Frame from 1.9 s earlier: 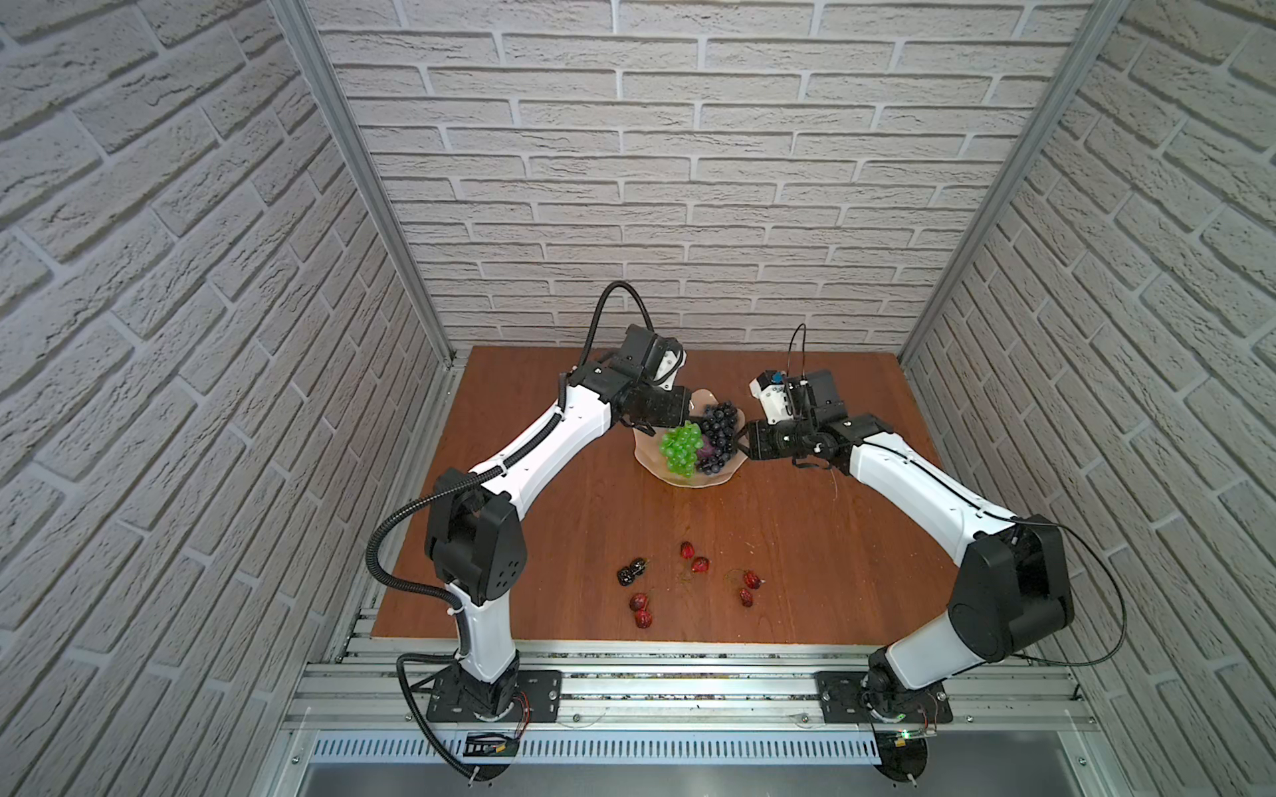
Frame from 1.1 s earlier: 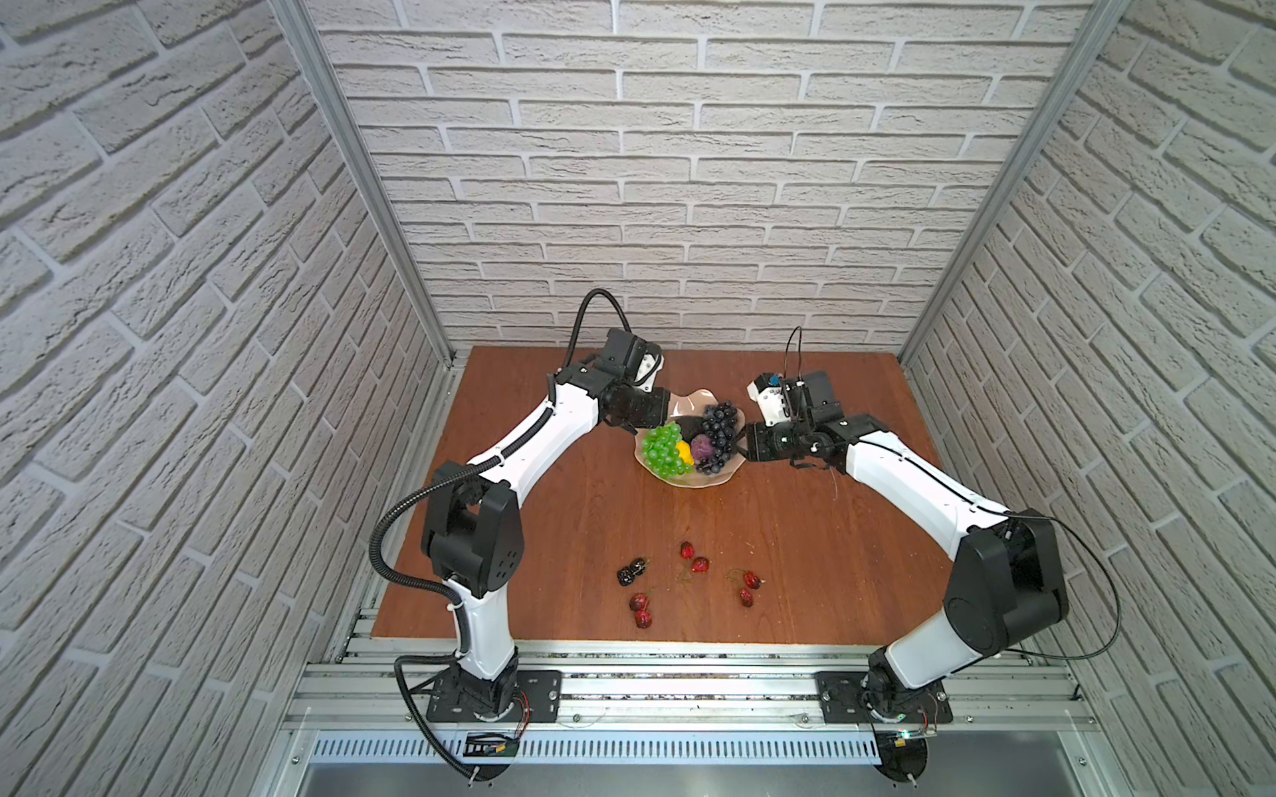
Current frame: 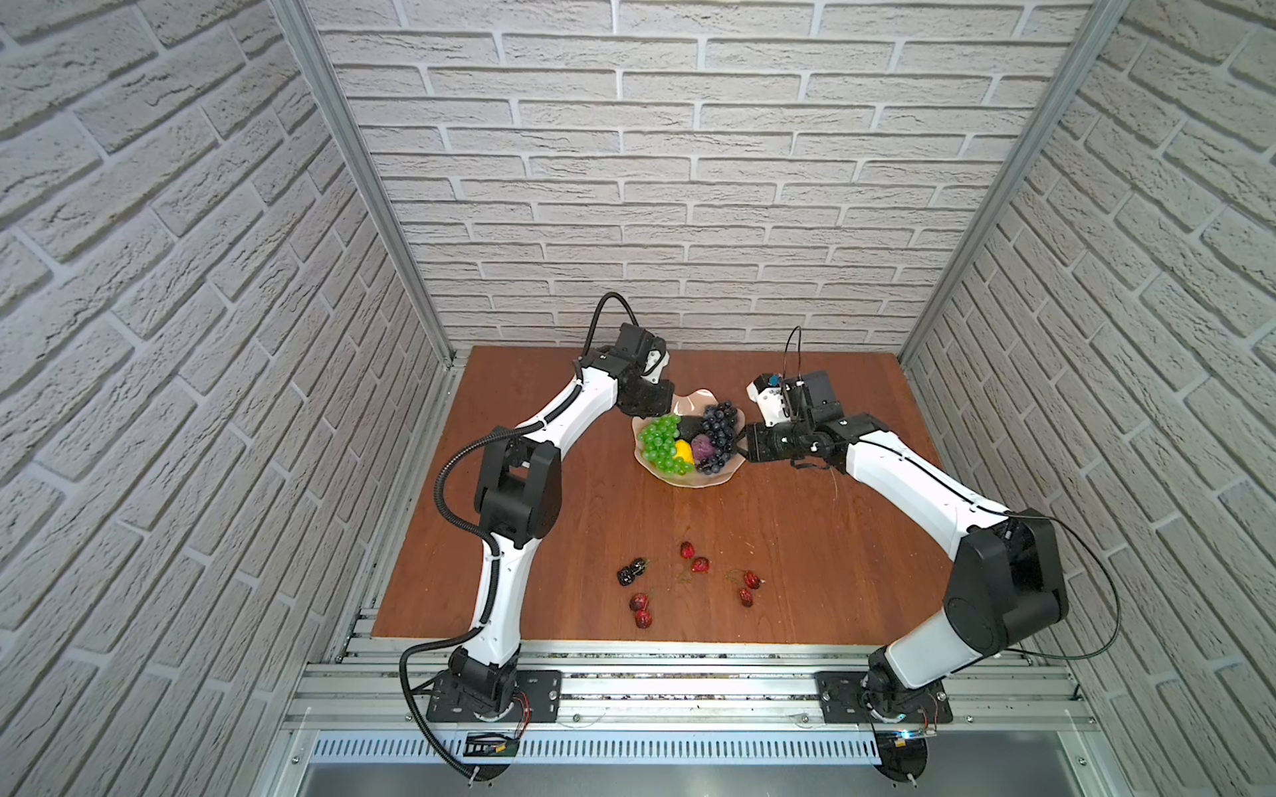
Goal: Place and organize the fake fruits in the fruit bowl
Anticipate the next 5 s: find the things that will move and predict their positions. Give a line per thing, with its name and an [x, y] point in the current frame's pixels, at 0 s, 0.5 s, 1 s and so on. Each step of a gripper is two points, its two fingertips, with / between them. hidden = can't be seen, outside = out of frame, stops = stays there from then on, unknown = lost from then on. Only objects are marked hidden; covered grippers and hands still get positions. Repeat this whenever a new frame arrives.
left gripper: [664, 418]/[672, 414] [658, 420]/[674, 411] [662, 418]/[680, 408] [657, 415]/[673, 402] [634, 440]/[640, 420] [623, 472]/[629, 452] [620, 473]/[626, 453] stops
right gripper: [736, 438]/[742, 458] [736, 438]/[742, 458] [736, 436]/[742, 456] [737, 434]/[743, 454] [732, 452]/[741, 472] [731, 523]/[746, 541] [724, 575]/[743, 589] [729, 583]/[746, 594] stops

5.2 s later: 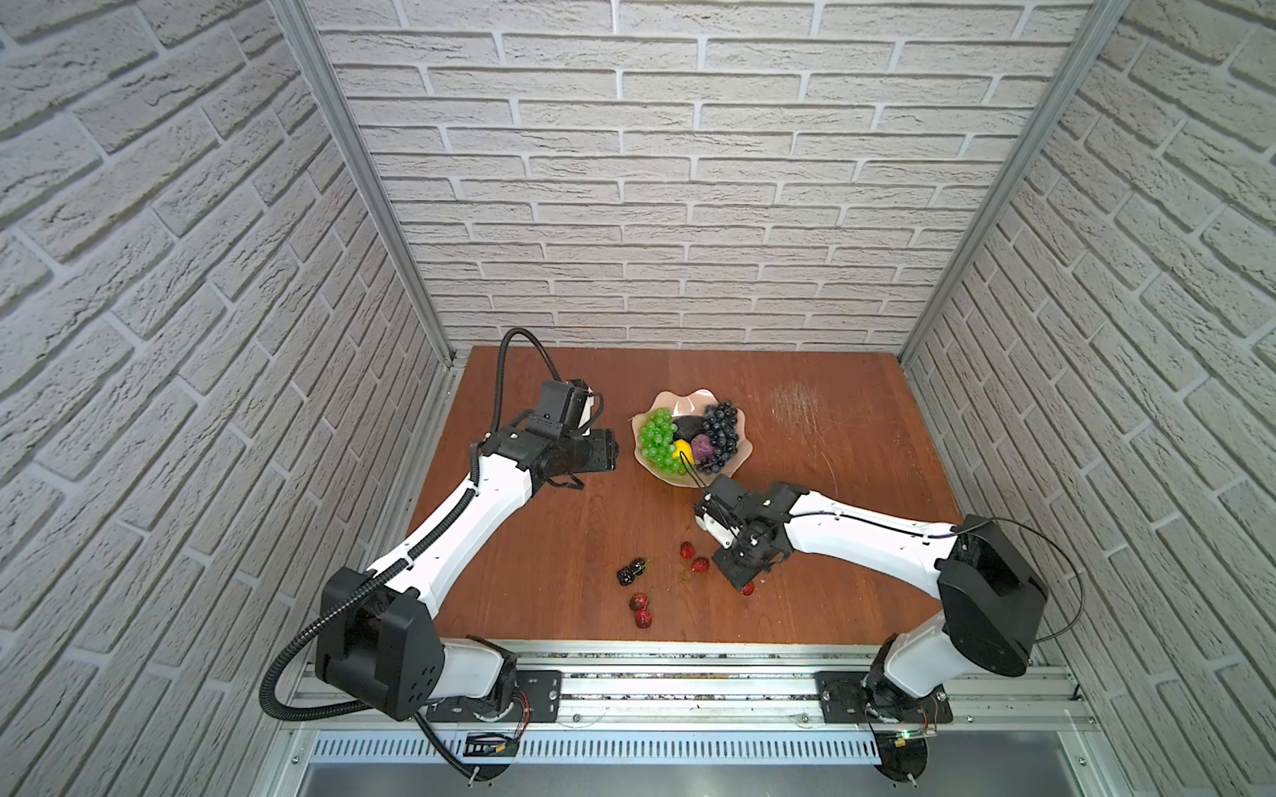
red cherry pair: [752, 578] [732, 488] [711, 463] stops
left gripper: [610, 468]/[616, 448] [608, 466]/[612, 446] [605, 465]/[609, 445] [604, 464]/[608, 444] [604, 467]/[608, 447] [605, 472]/[609, 452] [610, 482]/[616, 462] [627, 530]/[641, 519] [637, 570]/[659, 573] [633, 569]/[653, 577] [635, 567]/[648, 574]
right gripper: [740, 576]/[746, 582] [726, 484]/[732, 488] [707, 457]/[713, 463] [700, 457]/[706, 462] [695, 457]/[704, 464] [693, 455]/[705, 465] [698, 446]/[712, 458] [703, 449]/[717, 463] [708, 457]/[722, 471] stops

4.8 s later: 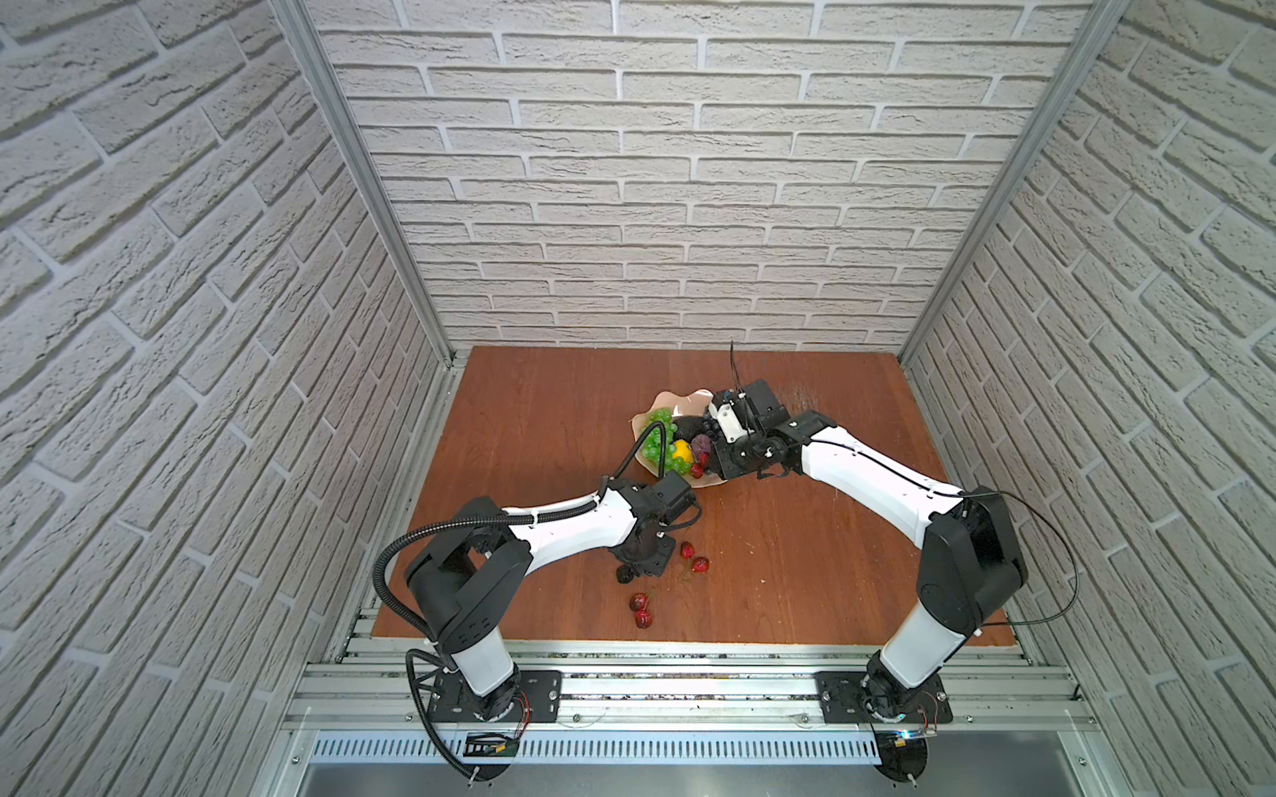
black cherry pair: [632, 570] [630, 576] [637, 558] [658, 510] [681, 467] [690, 454] stops
left gripper: [634, 566]/[650, 574] [636, 569]/[645, 574] [640, 550]/[648, 553] [657, 502]/[664, 502] [679, 460]/[686, 458] [688, 448]/[696, 446] [684, 450]/[698, 444] [684, 442]/[702, 432] [660, 443]/[666, 424] [624, 461]/[629, 442] [606, 466]/[610, 446]
right gripper: [712, 462]/[726, 476] [712, 462]/[726, 476] [712, 462]/[726, 476] [712, 462]/[726, 476] [714, 462]/[728, 476] [718, 462]/[732, 478] [718, 462]/[732, 478] [724, 462]/[738, 478] [696, 528]/[715, 544] [679, 569]/[701, 582] [677, 572]/[697, 583]

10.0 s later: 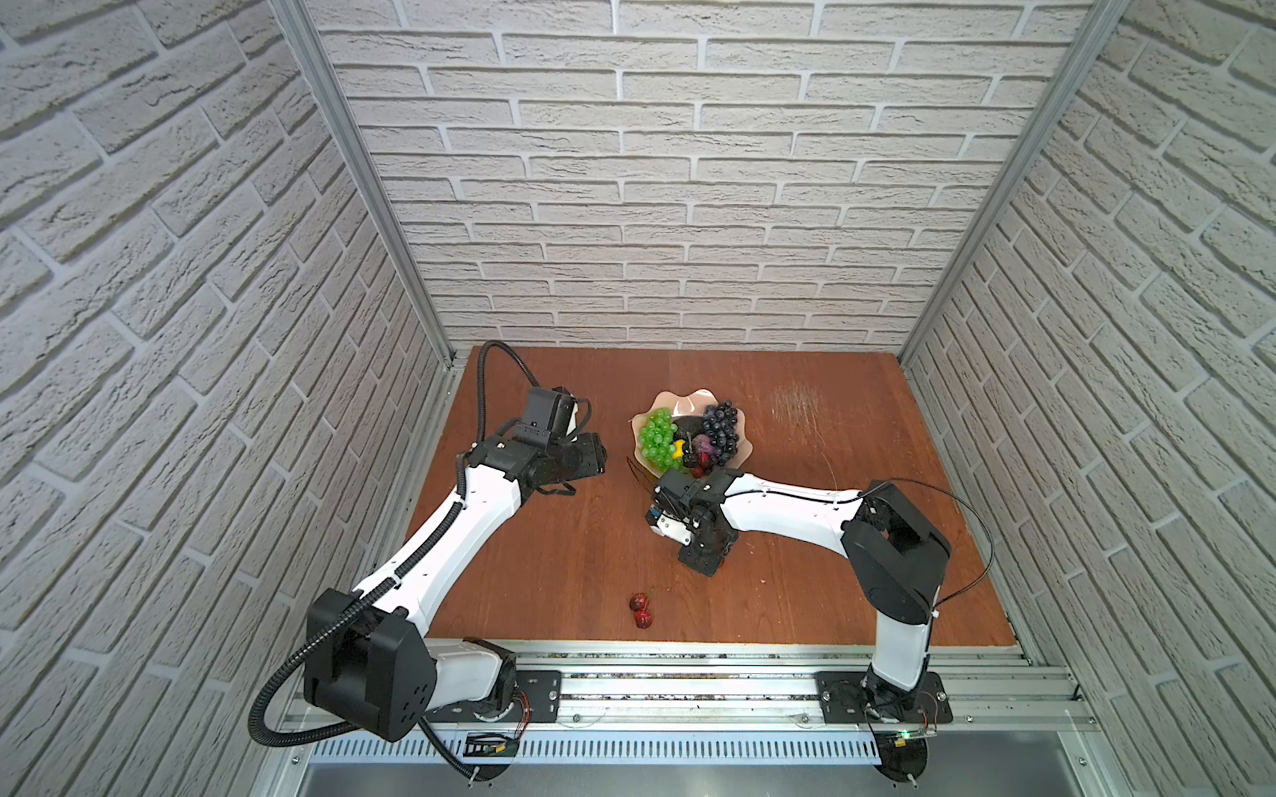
red cherry pair: hidden hidden hidden [700, 572] [698, 577] [688, 577] [668, 574] [675, 529] [691, 467] [699, 463] [703, 469]
right gripper: [688, 560]/[706, 570] [686, 564]/[704, 574] [683, 567]/[700, 577] [677, 573]/[695, 584] [672, 579]/[690, 591] [673, 581]/[687, 592] [676, 580]/[684, 588] [682, 537]/[690, 545] [694, 473]/[701, 479] [703, 462]/[707, 470] [707, 469]/[711, 477]

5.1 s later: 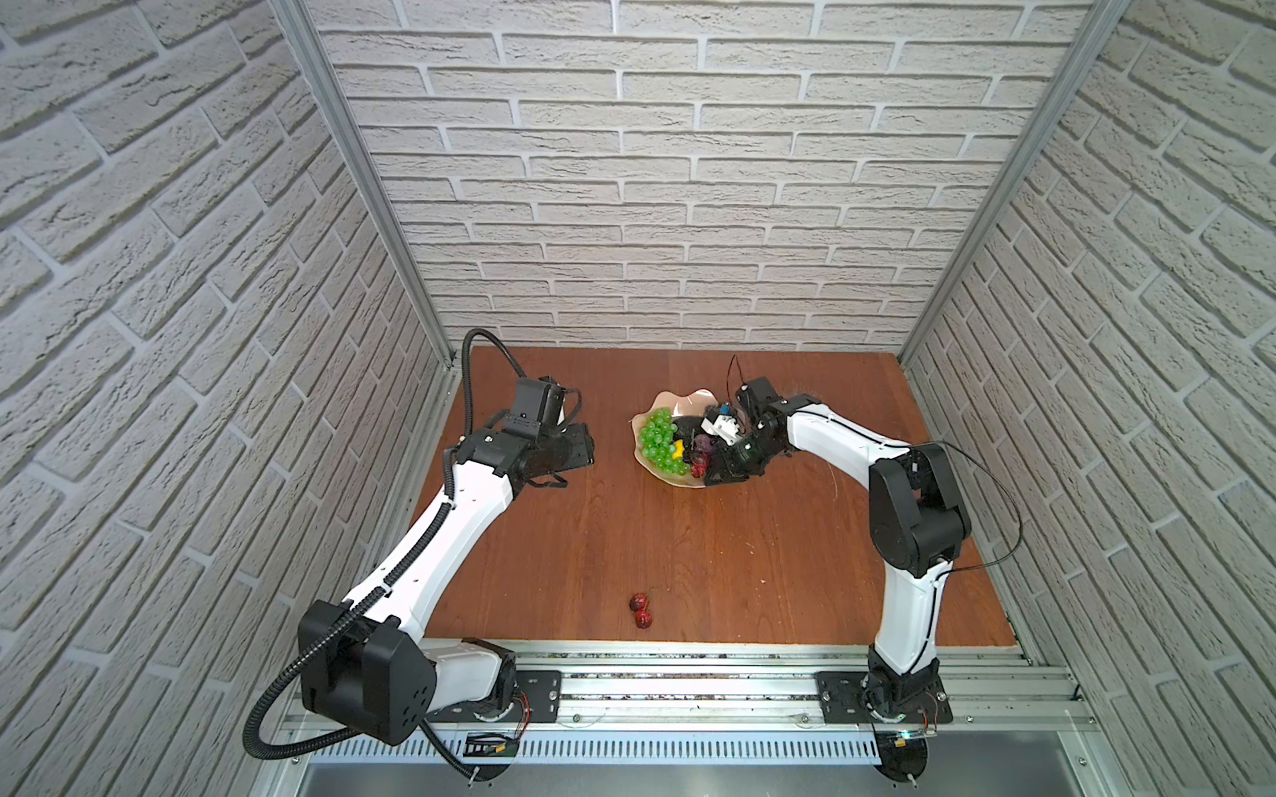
red cherry pair: [642, 610] [642, 610] [642, 610] [642, 610] [642, 610] [642, 610] [642, 610] [648, 598] [680, 482] [690, 454] [690, 454]
left gripper: [590, 462]/[594, 442] [600, 470]/[605, 450] [615, 483]/[623, 464] [638, 549]/[654, 542] [640, 589]/[662, 592] [634, 600]/[656, 606] [638, 602]/[648, 606] [644, 592]/[654, 596] [676, 480]/[684, 476] [684, 452]/[692, 448] [684, 452]/[694, 446]
right gripper: [708, 470]/[712, 478] [709, 455]/[717, 472] [711, 438]/[721, 456] [722, 433]/[730, 452] [726, 437]/[734, 457] stops

